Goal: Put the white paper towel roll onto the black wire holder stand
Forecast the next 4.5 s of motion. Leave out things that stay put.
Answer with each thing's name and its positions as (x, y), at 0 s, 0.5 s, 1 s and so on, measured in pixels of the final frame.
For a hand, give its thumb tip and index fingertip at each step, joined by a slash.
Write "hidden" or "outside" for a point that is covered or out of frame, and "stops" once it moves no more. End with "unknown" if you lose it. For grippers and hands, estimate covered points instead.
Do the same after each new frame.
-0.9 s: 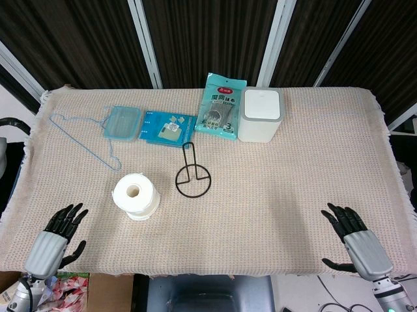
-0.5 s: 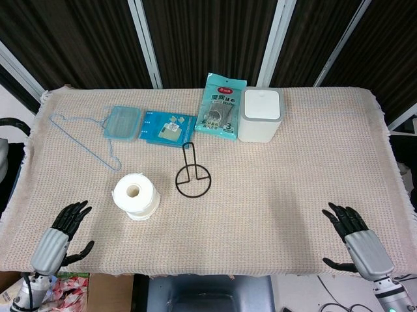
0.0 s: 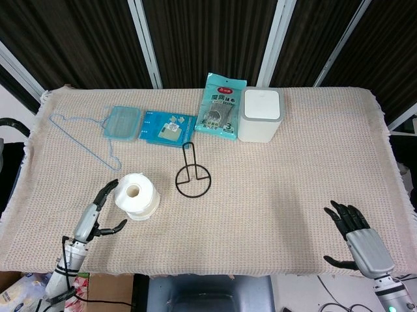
white paper towel roll: (136, 197) (138, 195) (139, 192) (137, 190) (132, 180) (147, 137) (176, 123) (185, 127) (190, 135) (192, 145)
left robot hand: (126, 220)/(117, 182) (136, 215)/(127, 177) (141, 208)/(131, 172) (139, 202)/(129, 169) (134, 194)/(124, 160) (149, 155)/(135, 112) (180, 140)/(168, 98) (190, 142)/(179, 102) (195, 150)/(186, 109) (195, 154)/(186, 111)
right robot hand: (324, 257)/(324, 209) (326, 256)/(327, 207) (328, 255)/(330, 207) (328, 256)/(330, 207) (328, 258)/(329, 208) (331, 256)/(334, 207) (338, 253)/(343, 203) stops

